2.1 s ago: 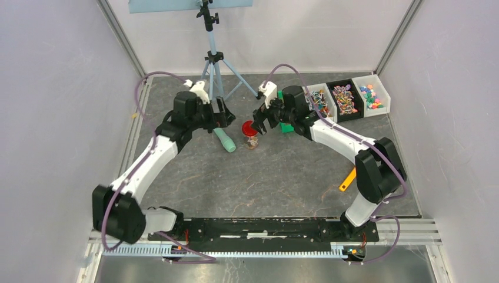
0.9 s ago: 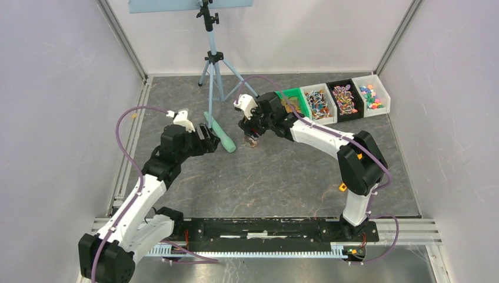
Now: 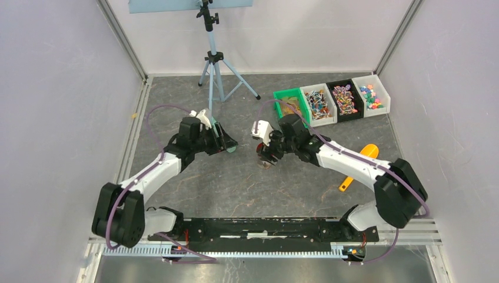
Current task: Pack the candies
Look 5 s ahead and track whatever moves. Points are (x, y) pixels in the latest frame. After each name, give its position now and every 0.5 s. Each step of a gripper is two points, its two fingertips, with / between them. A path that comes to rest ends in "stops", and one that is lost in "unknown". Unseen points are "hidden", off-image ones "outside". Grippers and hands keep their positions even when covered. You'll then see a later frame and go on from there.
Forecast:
robot's left gripper: (227, 147)/(237, 143) (248, 146)/(257, 142) (242, 146)/(252, 141) (236, 142)/(250, 140) (247, 138)/(264, 142) (258, 144)/(275, 153) (259, 143)/(277, 154) (263, 145)/(278, 155) (258, 154)/(266, 164) (254, 149)/(265, 165) (250, 143)/(264, 157)
robot's right gripper: (260, 158)/(265, 143) (263, 157)/(270, 143) (265, 154)/(275, 142) (268, 160)/(281, 143) (276, 167)/(288, 149) (274, 168)/(284, 149) (271, 164)/(281, 146) (268, 164)/(276, 148) (267, 167)/(272, 156) (266, 174)/(269, 163) (264, 177)/(269, 160)

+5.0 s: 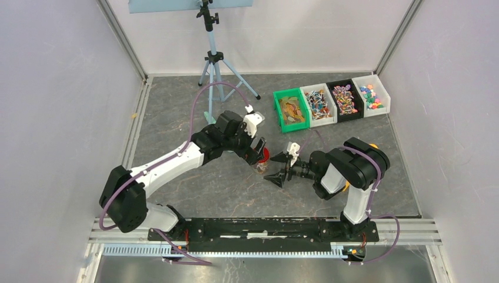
robot's left gripper: (249, 143)/(263, 156) (247, 140)/(266, 151) (251, 144)/(269, 155) (255, 149)/(268, 158) (257, 151)/(265, 163) (259, 153)/(263, 168) (256, 139)/(269, 154) (245, 136)/(266, 141) (249, 150)/(270, 153) (254, 153)/(268, 155) (260, 152)/(271, 160)
robot's right gripper: (264, 177)/(269, 159) (256, 171)/(264, 154) (256, 170)/(264, 154) (257, 169)/(263, 156) (258, 172)/(263, 159) stops

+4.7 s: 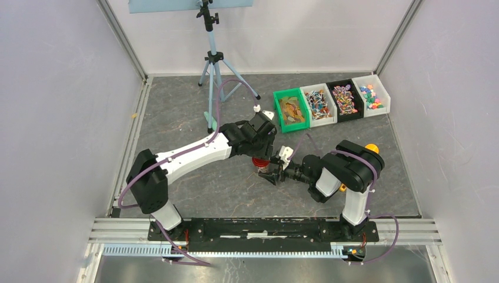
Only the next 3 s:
robot's left gripper: (256, 153)/(270, 156) (263, 151)/(271, 162) (267, 152)/(269, 167) (266, 144)/(269, 165) (249, 123)/(260, 145) (211, 123)/(233, 137) (202, 136)/(224, 144)
robot's right gripper: (259, 173)/(264, 160) (260, 173)/(265, 160) (261, 174)/(265, 161) (262, 178)/(269, 159) (266, 165)/(276, 144) (285, 136)/(305, 124) (300, 137)/(323, 131)

